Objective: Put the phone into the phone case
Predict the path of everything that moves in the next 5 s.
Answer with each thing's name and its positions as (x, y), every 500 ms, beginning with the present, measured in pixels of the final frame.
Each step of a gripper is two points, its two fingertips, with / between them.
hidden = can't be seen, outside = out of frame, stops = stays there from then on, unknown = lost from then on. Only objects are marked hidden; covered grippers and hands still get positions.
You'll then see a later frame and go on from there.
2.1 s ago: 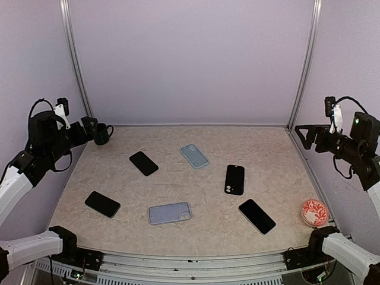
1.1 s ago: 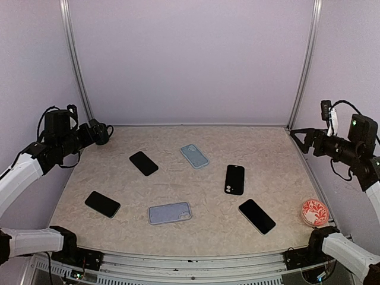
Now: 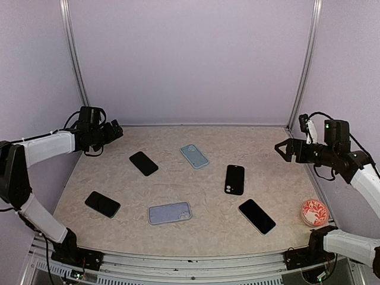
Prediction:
robot's left gripper: (104, 141)/(121, 130) (114, 141)/(131, 132) (119, 145)/(137, 137) (139, 142)/(158, 136) (162, 148)/(181, 143) (179, 157)/(197, 156) (168, 163)/(182, 174) (174, 187)/(180, 201) (179, 199)/(182, 208) (180, 204)/(181, 207) (181, 204)/(181, 204)
robot's right gripper: (276, 147)/(292, 148) (275, 150)/(293, 152) (273, 155)/(290, 156) (269, 159)/(286, 160) (266, 161)/(283, 161) stops

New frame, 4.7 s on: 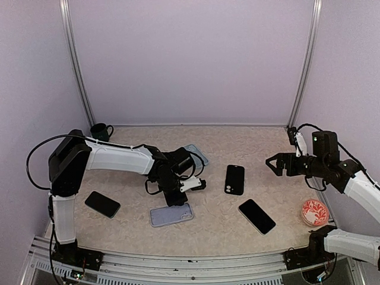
lavender phone case: (172, 215) (173, 215) (172, 208) (175, 204) (178, 202) stops
robot's left gripper: (182, 204)/(182, 205) (179, 202)/(179, 202) (166, 193)/(166, 193) (164, 193)/(165, 193) (164, 199)/(164, 198) (162, 201)/(174, 192) (155, 189)/(176, 177) (158, 177)/(182, 180) (161, 176)/(184, 183) (162, 172)/(185, 178) (162, 168)/(185, 173)
robot's right gripper: (266, 162)/(284, 160) (266, 162)/(284, 160) (258, 162)/(275, 160) (246, 169)/(263, 166) (246, 169)/(264, 165) (245, 175)/(264, 171) (240, 198)/(261, 192) (243, 209)/(264, 201) (242, 214)/(263, 204) (240, 218)/(259, 207) (240, 216)/(257, 206)

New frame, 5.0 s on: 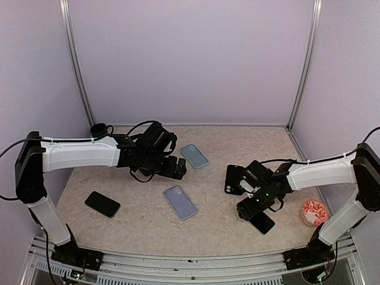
black phone with silver edge: (256, 216) (247, 216) (232, 206) (225, 197) (222, 196) (220, 195) (219, 196) (218, 197) (214, 197) (207, 180) (204, 169)
robot's left gripper: (162, 167)/(185, 172) (162, 167)/(185, 170) (166, 175)/(187, 176) (184, 176)/(202, 175) (198, 181)/(214, 181) (202, 186)/(214, 185) (208, 187)/(214, 187) (211, 188)/(212, 188) (207, 189)/(208, 189) (197, 171)/(198, 171) (191, 162)/(192, 162)
robot's right gripper: (240, 216)/(256, 206) (235, 215)/(248, 205) (217, 205)/(230, 194) (211, 194)/(225, 183) (209, 194)/(222, 182) (207, 194)/(220, 182) (206, 196)/(219, 183) (206, 197)/(219, 184) (204, 194)/(222, 177) (217, 181)/(235, 168) (228, 169)/(241, 166)

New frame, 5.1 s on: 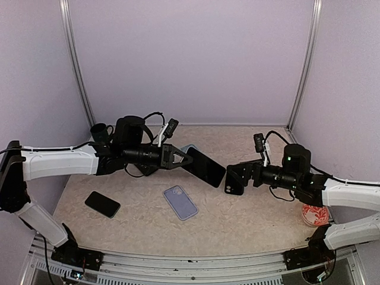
black phone with silver edge: (204, 167) (205, 159) (206, 152) (210, 156) (214, 160) (216, 159) (219, 160) (228, 160) (232, 163) (234, 165) (234, 167)
robot's left gripper: (191, 160)/(192, 160) (189, 150)/(190, 150) (191, 147)/(192, 147) (197, 155)/(197, 155) (198, 154)/(198, 154) (199, 153)/(199, 153) (186, 152)/(193, 149) (166, 163)/(179, 165) (165, 177)/(177, 182) (166, 184)/(175, 189) (168, 186)/(175, 190)
robot's right gripper: (228, 168)/(240, 165) (221, 170)/(224, 171) (221, 165)/(219, 168) (220, 161)/(216, 165) (218, 162)/(215, 164) (216, 163)/(216, 163) (216, 165)/(216, 165) (229, 163)/(230, 163) (233, 166)/(233, 166) (233, 170)/(234, 170) (234, 169)/(234, 169)

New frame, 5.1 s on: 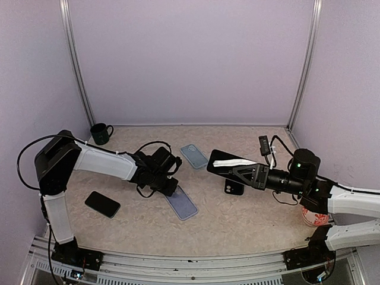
lavender phone case: (180, 202) (188, 198) (189, 197) (191, 197) stops
black phone with silver edge: (234, 167) (230, 171) (224, 175) (219, 178) (214, 181) (202, 188) (196, 188) (194, 192) (196, 191) stops
robot's left gripper: (169, 186)/(174, 189) (172, 188)/(173, 189) (171, 189)/(173, 189) (171, 193)/(176, 193) (168, 200)/(175, 199) (148, 196)/(166, 190) (151, 194)/(168, 186) (162, 187)/(175, 180) (167, 191)/(179, 184) (169, 193)/(180, 186) (170, 193)/(182, 187)
robot's right gripper: (234, 170)/(234, 170) (231, 174)/(231, 174) (225, 176)/(226, 176) (220, 178)/(220, 179) (215, 183)/(216, 183) (204, 190)/(205, 191) (198, 190)/(198, 190) (196, 193)/(196, 193) stops

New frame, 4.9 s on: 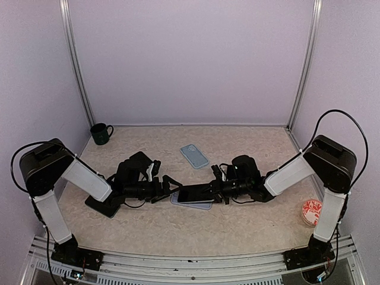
robot's left gripper: (170, 194)/(182, 187) (171, 195)/(183, 188) (173, 195)/(184, 188) (173, 195)/(186, 188) (175, 196)/(188, 189) (176, 195)/(189, 188) (177, 193)/(191, 186) (177, 193)/(190, 186) (172, 194)/(186, 187) stops

